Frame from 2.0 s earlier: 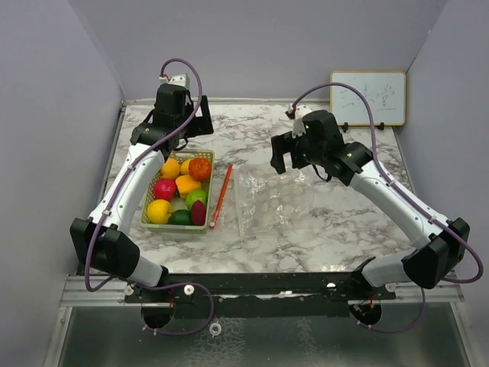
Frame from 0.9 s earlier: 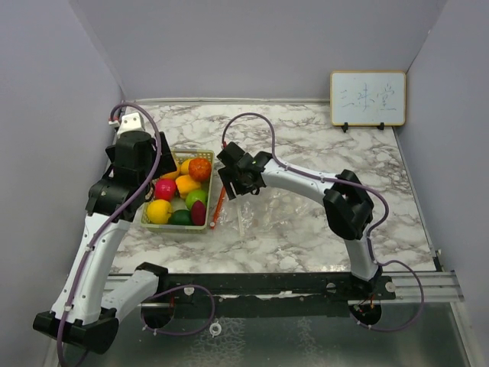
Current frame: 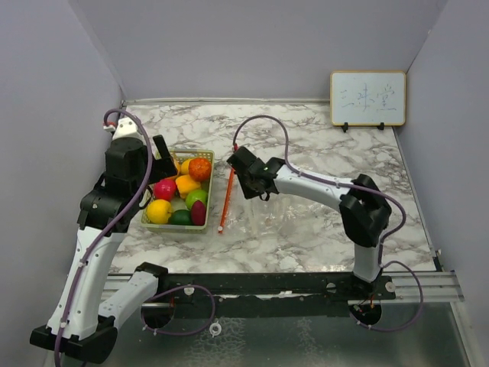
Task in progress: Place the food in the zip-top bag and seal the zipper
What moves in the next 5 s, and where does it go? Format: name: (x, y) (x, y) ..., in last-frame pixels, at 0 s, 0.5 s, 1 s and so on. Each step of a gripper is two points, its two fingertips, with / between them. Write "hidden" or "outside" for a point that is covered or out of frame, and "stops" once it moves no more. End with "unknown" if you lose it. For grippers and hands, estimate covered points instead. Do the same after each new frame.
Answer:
clear dotted zip-top bag: (281, 196) (280, 191) (283, 185) (293, 174) (277, 166) (256, 160) (249, 158) (244, 153) (240, 143) (233, 151) (229, 148)
robot's left gripper: (145, 165)/(173, 158) (193, 175)/(210, 171) (210, 178)/(221, 173) (210, 179)/(220, 174) (215, 181)/(226, 174) (229, 165)/(238, 159) (236, 169)/(245, 162) (248, 166)/(251, 164) (242, 152)/(242, 152) (231, 170)/(231, 170) (234, 162)/(234, 162)
robot's right gripper: (249, 193)/(250, 192) (250, 178)/(251, 178) (250, 197)/(270, 187) (271, 195)/(276, 192) (269, 164)/(270, 164) (261, 161)/(262, 161) (257, 160)/(258, 159) (251, 149)/(253, 148) (267, 143)/(269, 142) (240, 138)/(257, 129) (225, 138)/(240, 129)

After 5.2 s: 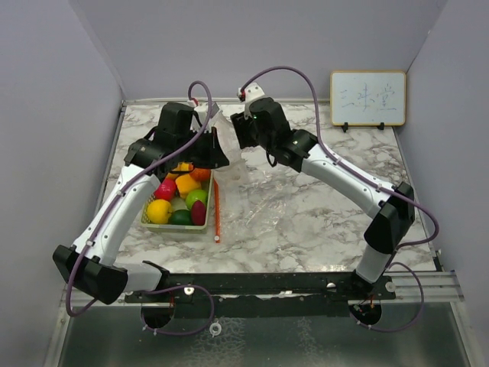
pale green basket: (179, 191) (179, 191) (179, 191) (179, 191) (179, 191) (179, 191) (193, 181) (255, 143) (316, 157) (327, 163) (284, 177)
clear bag with orange zipper: (252, 205) (252, 205) (252, 205) (252, 205) (252, 205) (254, 205) (260, 204) (262, 205) (262, 203) (274, 198) (267, 210)
clear dotted zip-top bag: (228, 147) (219, 143) (189, 135) (155, 112) (145, 106) (145, 103) (150, 98) (167, 88) (220, 108) (234, 110) (227, 111)
small red-orange pumpkin: (200, 169) (200, 169) (198, 168) (196, 166) (196, 166) (194, 166) (202, 156) (273, 123) (338, 140) (349, 147) (301, 158)
round yellow-orange fruit: (170, 168) (170, 168) (170, 168) (170, 168) (170, 168) (167, 170) (167, 168) (236, 125) (301, 138) (313, 144) (265, 160)
yellow bell pepper: (187, 185) (187, 185) (187, 185) (187, 185) (187, 185) (185, 185) (190, 175) (255, 138) (319, 154) (330, 159) (285, 173)
yellow mango: (194, 167) (194, 167) hidden (196, 168) (196, 168) (192, 167) (190, 153) (262, 120) (328, 134) (341, 140) (292, 152)
red apple: (164, 189) (164, 189) (164, 189) (164, 189) (164, 189) (164, 191) (173, 190) (235, 146) (296, 160) (308, 166) (266, 182)
green apple: (196, 200) (196, 200) (196, 200) (196, 200) (196, 200) (197, 198) (210, 182) (271, 150) (333, 167) (344, 174) (301, 185)
yellow lemon: (159, 211) (159, 211) (159, 211) (159, 211) (159, 211) (161, 213) (180, 212) (234, 168) (293, 182) (304, 188) (265, 205)
dark green avocado: (180, 218) (180, 218) (180, 218) (180, 218) (180, 218) (183, 217) (206, 206) (259, 170) (316, 186) (327, 193) (289, 206)
purple sweet potato: (198, 213) (198, 213) (198, 213) (198, 213) (198, 213) (200, 212) (222, 195) (278, 164) (336, 183) (346, 191) (307, 201)
robot's left gripper: (230, 163)/(230, 163) (200, 163)/(200, 163) (179, 151)/(179, 151) (129, 137)/(129, 137) (126, 142)/(126, 142) (121, 145)/(121, 145) (121, 140)/(121, 140) (152, 114)/(152, 114) (208, 118)/(208, 118) (224, 122)/(224, 122) (221, 122)/(221, 122)
robot's right gripper: (239, 131)/(255, 124) (250, 124)/(266, 115) (225, 140)/(239, 124) (217, 159)/(231, 155) (202, 180)/(214, 177) (206, 187)/(209, 186) (202, 165)/(203, 165) (293, 127)/(294, 127) (347, 154)/(348, 154) (363, 155)/(364, 155) (311, 167)/(312, 167)

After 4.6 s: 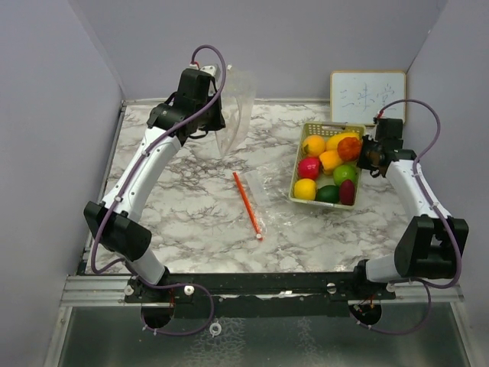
pale green basket: (328, 164) (272, 180) (309, 140) (318, 150) (319, 173) (306, 182) (296, 186) stops
clear bag with orange zipper: (277, 196) (264, 214) (264, 214) (254, 219) (240, 225) (225, 231) (216, 235) stops
clear dotted zip-top bag: (235, 110) (225, 111) (218, 109) (216, 110) (216, 111) (224, 122) (238, 139) (243, 140) (246, 141) stops
small red-orange pumpkin: (349, 149) (288, 161) (332, 127) (342, 138) (343, 161) (320, 162) (303, 160) (300, 159) (289, 149) (267, 151) (256, 161)
round yellow-orange fruit: (314, 145) (252, 164) (295, 118) (307, 127) (311, 150) (294, 160) (282, 164) (279, 164) stops
yellow bell pepper: (331, 161) (272, 176) (311, 136) (320, 146) (322, 169) (309, 177) (299, 181) stops
yellow mango: (342, 141) (278, 155) (324, 118) (335, 130) (337, 154) (322, 162) (312, 165) (308, 164) (305, 162) stops
red apple: (309, 167) (254, 187) (289, 141) (298, 149) (301, 170) (288, 180) (278, 186) stops
green apple: (345, 175) (290, 187) (324, 154) (332, 164) (333, 185) (321, 192) (313, 195) stops
yellow lemon: (305, 190) (255, 209) (282, 164) (289, 170) (292, 189) (281, 199) (274, 205) stops
dark green avocado: (328, 194) (279, 209) (305, 172) (311, 180) (312, 199) (303, 208) (296, 212) stops
purple sweet potato: (347, 193) (297, 203) (325, 173) (331, 182) (331, 202) (322, 208) (316, 210) stops
robot's left gripper: (225, 122)/(225, 122) (218, 122)/(218, 122) (211, 118)/(211, 118) (211, 120)/(211, 120) (210, 121)/(210, 121) (218, 129)/(218, 129) (236, 149)/(236, 149) (244, 152)/(244, 152) (245, 153)/(245, 153) stops
robot's right gripper: (357, 162)/(359, 162) (300, 171)/(302, 171) (323, 133)/(324, 133) (381, 160)/(382, 161) (360, 180)/(362, 181) (322, 181)/(328, 183) (315, 143)/(333, 147) (300, 156)/(318, 160) (298, 150)/(302, 151) (266, 120)/(267, 120) (253, 130)/(262, 130)

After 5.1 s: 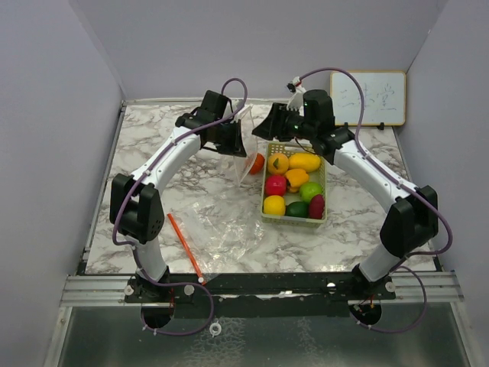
clear dotted zip-top bag: (244, 144) (240, 141) (215, 143) (216, 151) (211, 150) (197, 151) (202, 147) (205, 147) (213, 147) (232, 155) (238, 152)
small red-orange pumpkin: (254, 164) (254, 166) (254, 166) (254, 166) (254, 169) (254, 170) (254, 170) (253, 168) (250, 144) (229, 135) (234, 133)
yellow mango: (305, 162) (305, 162) (305, 162) (305, 162) (305, 162) (305, 162) hidden hidden (315, 166) stops
robot's left gripper: (247, 156)/(247, 156) (235, 144)/(235, 144) (181, 143)/(181, 143) (183, 148)/(183, 148) (184, 145)/(184, 145) (165, 141)/(165, 141) (171, 141)/(171, 141) (174, 141)/(174, 141) (185, 144)/(185, 144) (202, 143)/(202, 143) (213, 140)/(213, 140)
robot's right gripper: (253, 132)/(263, 132) (250, 137)/(264, 137) (234, 138)/(248, 134) (227, 153)/(244, 142) (222, 120)/(242, 112) (240, 138)/(263, 131) (239, 168)/(260, 158) (244, 173)/(258, 167) (242, 150)/(256, 143) (220, 125)/(230, 118) (225, 127)/(238, 123)

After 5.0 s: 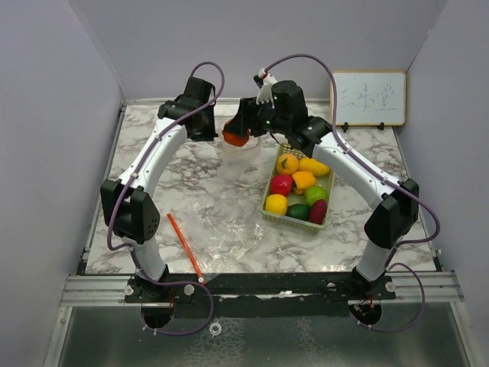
clear dotted zip-top bag: (238, 151) (222, 141) (227, 141) (231, 144) (233, 148) (233, 151) (237, 146) (240, 145) (244, 148) stops
small red-orange pumpkin: (235, 133) (248, 180) (254, 184) (250, 185) (250, 186) (249, 181) (239, 152) (240, 143) (246, 147) stops
robot's left gripper: (212, 139)/(212, 139) (212, 139)/(212, 139) (220, 150)/(220, 150) (224, 149)/(224, 149) (226, 151)/(226, 151) stops
robot's right gripper: (228, 127)/(242, 124) (233, 125)/(259, 118) (240, 145)/(264, 137) (241, 156)/(265, 144) (235, 183)/(258, 173) (243, 183)/(251, 180) (234, 148)/(242, 145) (235, 140)/(243, 136) (239, 135)/(266, 126) (292, 162)/(317, 163) (284, 168)/(307, 167)

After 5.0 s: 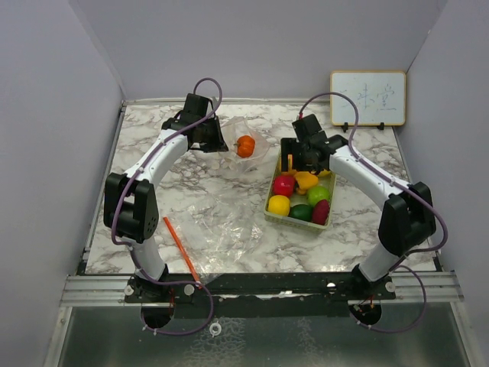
clear dotted zip-top bag: (244, 147) (244, 148) (244, 148) (244, 148) (245, 151) (245, 152) (242, 151) (249, 130) (246, 134) (244, 144) (246, 148)
small red-orange pumpkin: (245, 147) (244, 148) (244, 148) (244, 148) (244, 150) (241, 152) (235, 152) (256, 136) (249, 139) (242, 146) (245, 147)
round yellow-orange fruit: (290, 164) (290, 162) (290, 159) (263, 129) (255, 146) (249, 156) (245, 155) (255, 150) (241, 159) (232, 166) (233, 167)
yellow bell pepper: (306, 181) (306, 180) (305, 178) (305, 178) (305, 178) (305, 178) (305, 179) (305, 180) (299, 163) (267, 137) (252, 135)
robot's left gripper: (229, 149)/(229, 149) (228, 150)/(228, 150) (228, 150)/(228, 150) (228, 150)/(228, 150) (237, 148)/(237, 148) (241, 150)/(241, 150) (239, 137)/(239, 137) (243, 112)/(243, 112) (240, 121)/(240, 121) (236, 144)/(236, 144) (241, 141)/(241, 141)
robot's right gripper: (284, 169)/(307, 168) (283, 159)/(303, 156) (285, 155)/(297, 153) (262, 127)/(273, 122) (246, 142)/(265, 137) (277, 126)/(305, 127) (299, 166)/(325, 170) (292, 179)/(318, 182) (293, 171)/(313, 173) (261, 119)/(277, 117) (240, 127)/(260, 127)

